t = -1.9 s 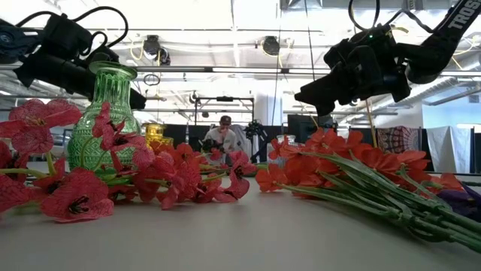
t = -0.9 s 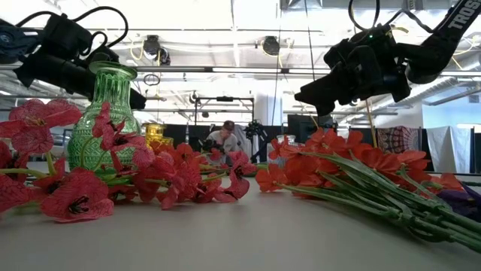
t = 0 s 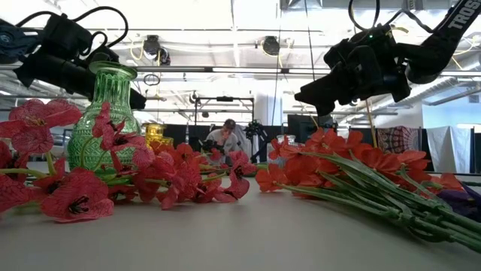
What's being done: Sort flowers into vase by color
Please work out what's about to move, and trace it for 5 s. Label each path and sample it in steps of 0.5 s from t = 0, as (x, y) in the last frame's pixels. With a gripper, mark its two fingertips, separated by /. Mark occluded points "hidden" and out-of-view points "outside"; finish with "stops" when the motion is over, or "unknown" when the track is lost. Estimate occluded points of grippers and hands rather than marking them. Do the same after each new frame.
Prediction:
robot's left gripper: (145, 105)/(145, 100) (145, 105)/(145, 100) (145, 105)/(145, 100) (145, 104)/(145, 99) (149, 93)/(149, 87) (148, 36)/(140, 22) outside outside outside outside (23, 1)/outside

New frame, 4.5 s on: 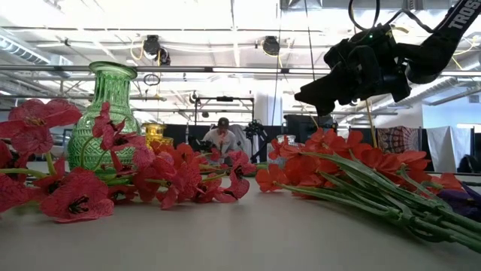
purple artificial flower bunch: hidden hidden hidden hidden hidden (17, 164) (20, 168) (34, 184) hidden (75, 36) (89, 41)
robot's left gripper: outside (23, 1)/outside outside outside outside outside outside outside outside (79, 32)/(77, 31) (118, 49)/(116, 49)

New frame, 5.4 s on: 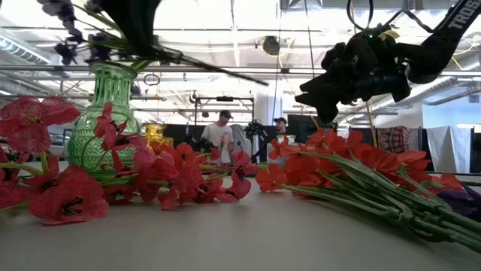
purple artificial flower bunch: (122, 41) (146, 43) (170, 45) (190, 45) (206, 41) (221, 36) (234, 29) (264, 21) (322, 17) hidden hidden
robot's left gripper: (145, 57)/(144, 58) (161, 61)/(160, 62) (177, 56)/(176, 56) (222, 41)/(222, 41) (237, 36)/(236, 37) (239, 25)/(234, 32) outside outside outside outside outside
robot's right gripper: (298, 89)/(294, 99) (283, 43)/(276, 56) (262, 29)/(260, 39) (267, 36)/(264, 47) (267, 38)/(265, 47) (266, 42)/(266, 42) (272, 65)/(272, 66) (285, 38)/(285, 38) outside outside outside

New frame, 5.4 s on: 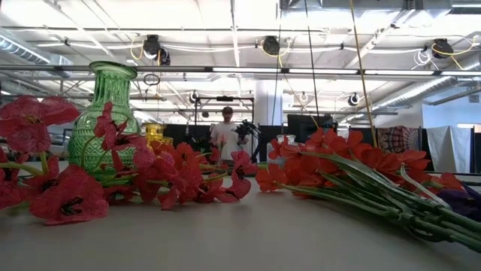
purple artificial flower bunch: hidden hidden hidden hidden (171, 17) (136, 28) (142, 40) (155, 46) (157, 47) (156, 50) (154, 58)
robot's left gripper: outside outside outside outside outside outside outside (169, 20)/(169, 19) (167, 28)/(168, 28) (164, 57)/(165, 56) (161, 62)/(166, 59)
robot's right gripper: outside outside outside outside outside (372, 9)/(358, 20) (361, 26)/(349, 35) (361, 26)/(349, 36) (362, 26)/(349, 37) (361, 26)/(349, 37) (363, 29)/(350, 41)

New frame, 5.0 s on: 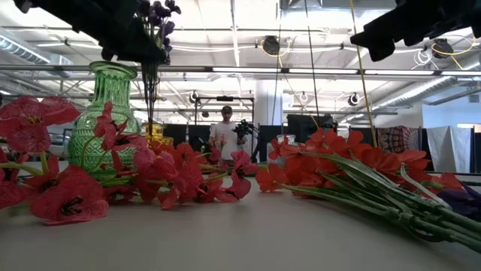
purple artificial flower bunch: (154, 59) (146, 63) (135, 63) (131, 62) stops
robot's left gripper: (161, 63)/(166, 59) (146, 65)/(150, 61) (96, 75)/(99, 71) (65, 54)/(67, 43) outside outside outside outside outside stops
robot's right gripper: (363, 30)/(351, 41) (364, 34)/(352, 45) (364, 34)/(352, 45) (367, 38)/(354, 50) (401, 55)/(382, 70) (458, 51)/(422, 71) outside outside outside outside outside

